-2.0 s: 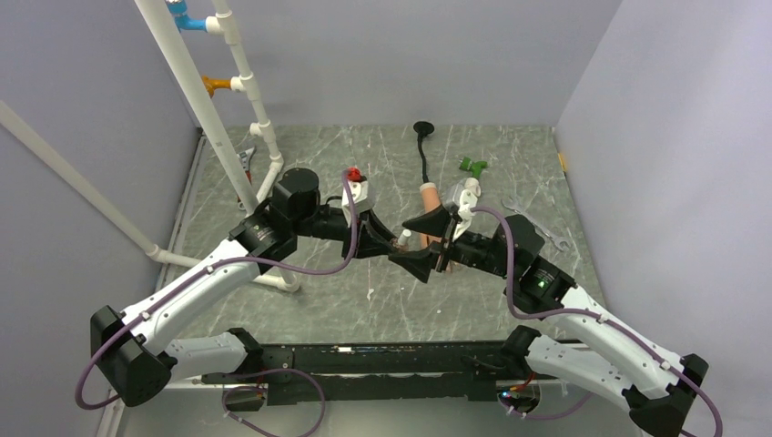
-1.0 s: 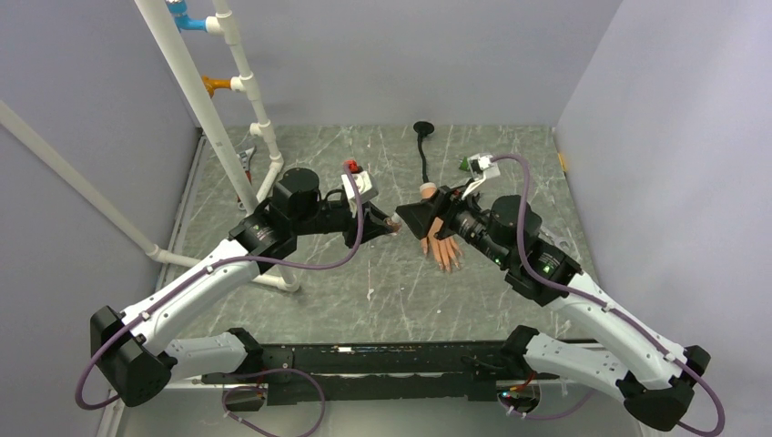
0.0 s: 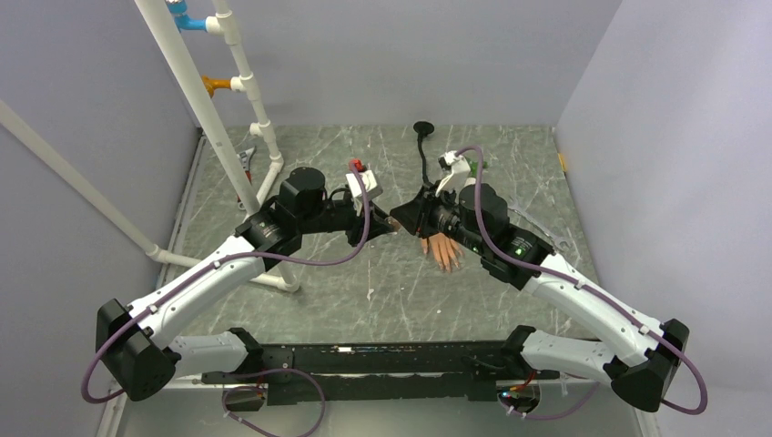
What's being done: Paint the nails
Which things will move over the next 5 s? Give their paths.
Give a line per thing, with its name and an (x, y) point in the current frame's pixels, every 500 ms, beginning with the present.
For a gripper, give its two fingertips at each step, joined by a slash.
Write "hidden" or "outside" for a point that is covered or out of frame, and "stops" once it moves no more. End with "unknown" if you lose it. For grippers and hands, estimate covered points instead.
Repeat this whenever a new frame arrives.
nail polish bottle: (392, 225) (392, 239) (393, 250) (393, 246) (391, 222) (388, 218) (386, 216) stops
white polish cap with brush: (397, 216) (397, 229) (398, 241) (398, 238) (398, 213) (394, 210) (391, 208) stops
robot's left gripper: (391, 222)/(394, 228) (391, 231)/(393, 237) (394, 245)/(394, 251) (394, 244)/(394, 250) (392, 224)/(394, 229) (389, 218)/(391, 224) (384, 212)/(387, 218) stops
robot's right gripper: (392, 211)/(397, 210) (389, 223)/(393, 220) (386, 242)/(397, 224) (382, 236)/(405, 211) (379, 221)/(404, 205) (382, 195)/(414, 192) (394, 192)/(428, 191) (393, 192)/(428, 190) (389, 201)/(422, 192) (374, 206)/(406, 195) (379, 201)/(399, 195)

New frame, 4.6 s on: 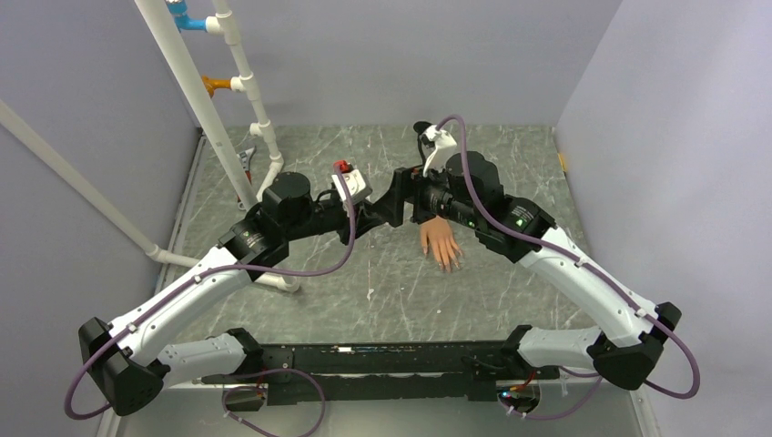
nail polish bottle: (379, 216) (380, 214) (382, 214) (384, 225) (385, 238) (386, 238) (385, 233) (384, 223) stops
white polish cap with brush: (385, 209) (387, 207) (389, 207) (390, 218) (393, 232) (393, 232) (393, 227) (391, 216) stops
robot's left gripper: (382, 213)/(385, 219) (381, 210)/(384, 217) (381, 210)/(384, 217) (381, 219)/(384, 226) (388, 239)/(389, 246) (389, 239)/(390, 246) (386, 229)/(388, 236) (382, 220)/(385, 227) stops
robot's right gripper: (375, 204)/(403, 195) (379, 203)/(392, 198) (383, 201)/(388, 200) (384, 212)/(388, 210) (389, 234)/(391, 229) (381, 247)/(393, 222) (383, 215)/(413, 197) (383, 205)/(407, 199) (381, 206)/(395, 203) (386, 212)/(390, 211) (387, 218)/(390, 215)

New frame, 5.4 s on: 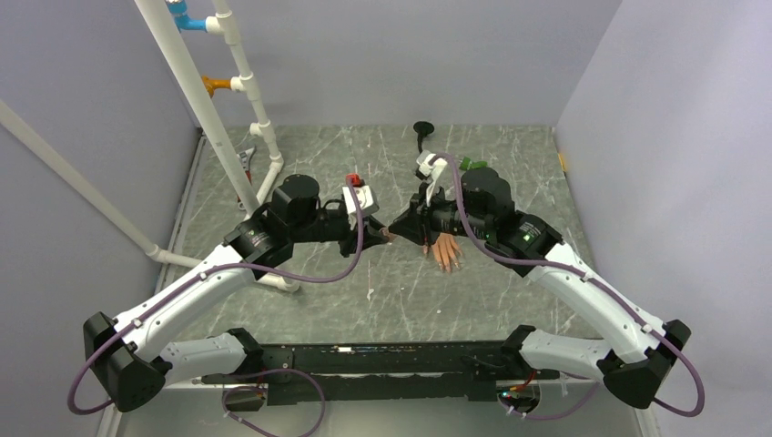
nail polish bottle: (386, 234) (389, 238) (392, 242) (393, 244) (390, 237) (386, 229) (378, 212) (371, 206) (370, 210) (376, 221) (376, 226)
white polish cap with brush: (393, 228) (396, 231) (399, 235) (401, 234) (406, 228) (424, 219) (439, 235) (445, 251) (445, 256) stops
robot's left gripper: (386, 231)/(388, 238) (388, 242)/(389, 249) (391, 243)/(391, 250) (391, 241)/(392, 248) (389, 234)/(390, 241) (385, 227)/(387, 234) (374, 210)/(378, 216) (367, 204)/(371, 211) (369, 209)/(373, 214) (373, 220)/(377, 226) (375, 225)/(378, 231)
robot's right gripper: (389, 227)/(392, 223) (390, 238)/(392, 233) (393, 239)/(395, 234) (397, 235)/(399, 230) (397, 230)/(400, 226) (421, 217)/(425, 213) (438, 229)/(443, 228) (443, 247)/(448, 247) (444, 248)/(448, 248) (443, 251)/(447, 252) (449, 253)/(453, 254)

